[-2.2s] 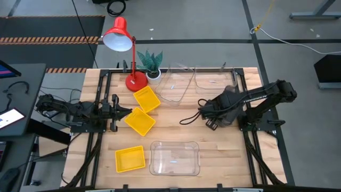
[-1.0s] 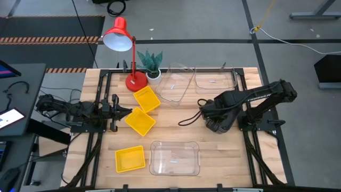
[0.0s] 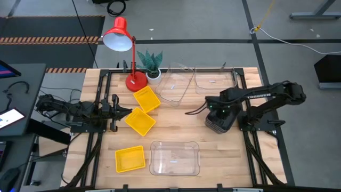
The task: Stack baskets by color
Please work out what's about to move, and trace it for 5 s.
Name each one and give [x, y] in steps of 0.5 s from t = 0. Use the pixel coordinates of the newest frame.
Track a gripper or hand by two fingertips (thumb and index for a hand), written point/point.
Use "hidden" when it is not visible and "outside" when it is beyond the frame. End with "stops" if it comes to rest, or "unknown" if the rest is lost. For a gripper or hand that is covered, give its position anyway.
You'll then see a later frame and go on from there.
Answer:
robot's right gripper: [220, 118]/[220, 118] [221, 115]/[221, 115] [220, 115]/[220, 115] [219, 113]/[219, 113] [218, 117]/[218, 117] [213, 110]/[213, 110] [196, 115]/[196, 115] [182, 132]/[182, 132] [174, 145]/[174, 143] [170, 147]/[170, 143] [173, 145]/[173, 141]

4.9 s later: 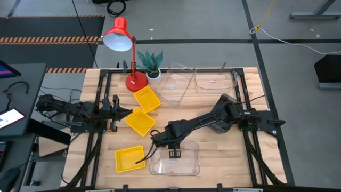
clear plastic basket: [175, 158] [175, 158] [176, 157] [179, 156] [182, 146] [187, 123] [194, 93] [205, 73] [213, 68] [217, 68] [219, 72]
human hand: outside outside outside outside outside outside outside [246, 188]/[239, 178] [254, 182]/[246, 172] [260, 175]/[254, 164] [260, 172]/[255, 161]
robot's right gripper: [173, 145]/[173, 141] [174, 145]/[173, 143] [175, 144]/[175, 144] [177, 143]/[177, 142] [178, 134]/[178, 134] [182, 107]/[182, 107] [188, 80]/[188, 80] [202, 59]/[202, 59] [208, 54]/[208, 53] [213, 54]/[213, 54] [215, 61]/[215, 61]

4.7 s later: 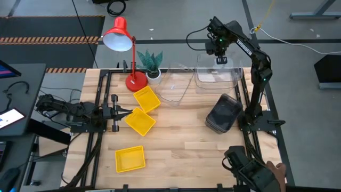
clear plastic basket: [218, 69] [219, 73] [217, 79] [217, 81] [217, 82] stops
clear plastic basket: [215, 79] [216, 80] [217, 82] [217, 83] [217, 84] stops
clear plastic basket: [175, 84] [175, 84] [175, 84] [175, 84] [175, 84] [175, 84] [175, 84] [176, 84] [176, 83] [176, 81] [179, 75]
human hand: [262, 172]/[257, 160] [259, 172]/[254, 161] [253, 174]/[248, 164] [242, 176]/[237, 163] [225, 182]/[220, 171] [210, 191]/[205, 182] outside outside outside outside outside
robot's right gripper: [215, 56]/[215, 56] [215, 63]/[215, 63] [212, 69]/[212, 67] [212, 71]/[211, 66] [192, 62]/[193, 56] [184, 78]/[182, 72] [185, 91]/[183, 86] [186, 93]/[184, 90] [184, 92]/[184, 92] [184, 92]/[184, 92] [183, 86]/[183, 86]

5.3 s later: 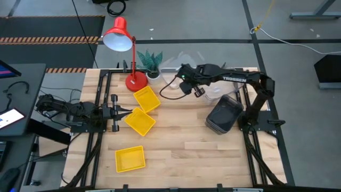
clear plastic basket: [219, 84] [219, 84] [219, 84] [218, 84] [216, 85] [211, 86] [207, 87] stops
clear plastic basket: [219, 85] [219, 85] [219, 86] [218, 86] [216, 86] [211, 87] [207, 89] stops
clear plastic basket: [182, 71] [198, 71] [207, 74] [215, 76] [218, 79] [212, 83] [207, 86] stops
robot's left gripper: [132, 111]/[132, 112] [132, 111]/[132, 112] [132, 111]/[132, 112] [132, 111]/[132, 112] [132, 111]/[132, 112] [132, 111]/[132, 112] [132, 111]/[132, 112] [132, 111]/[132, 112] [131, 110]/[131, 111] [131, 108]/[131, 109] [131, 125]/[131, 126]
robot's right gripper: [187, 82]/[187, 82] [201, 82]/[201, 81] [218, 83]/[218, 83] [229, 89]/[229, 89] [222, 94]/[222, 93] [212, 97]/[211, 96] [212, 94]/[210, 88] [199, 86]/[202, 81] [185, 88]/[188, 83] [175, 104]/[176, 98] [176, 116]/[176, 109]

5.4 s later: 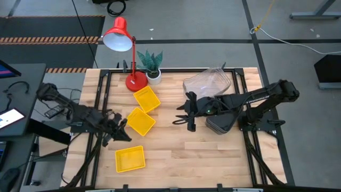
yellow plastic basket: [130, 159] [130, 159] [130, 159] [130, 159] [130, 159] [130, 159] [130, 159] [131, 159] [131, 145] [131, 131] [135, 123]
robot's left gripper: [131, 140]/[130, 140] [128, 154]/[127, 155] [130, 154]/[130, 154] [130, 151]/[130, 152] [128, 150]/[129, 154] [127, 146]/[128, 150] [127, 149]/[127, 153] [127, 151]/[128, 152] [127, 143]/[127, 144] [130, 120]/[130, 120] [135, 112]/[135, 112]
robot's right gripper: [176, 116]/[176, 109] [174, 120]/[175, 113] [176, 127]/[175, 120] [176, 123]/[176, 117] [175, 119]/[176, 112] [175, 119]/[175, 112] [175, 120]/[175, 113] [175, 120]/[175, 113] [175, 120]/[175, 113] [175, 121]/[175, 114] [175, 123]/[175, 116]

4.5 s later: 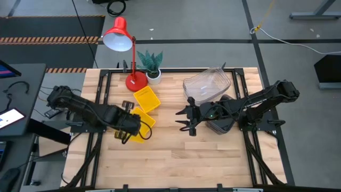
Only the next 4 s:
yellow plastic basket: [131, 131] [135, 123] [134, 131] [135, 131] [135, 131] [135, 132] [135, 133] stops
yellow plastic basket: [140, 122] [139, 123] [134, 131] [135, 132] [135, 132] [135, 132] [135, 134] stops
robot's left gripper: [130, 120]/[130, 120] [135, 112]/[135, 112] [136, 120]/[136, 121] [138, 120]/[136, 125] [138, 118]/[136, 123] [137, 120]/[136, 122] [135, 123]/[135, 123] [137, 124]/[136, 125] [143, 119]/[141, 125]

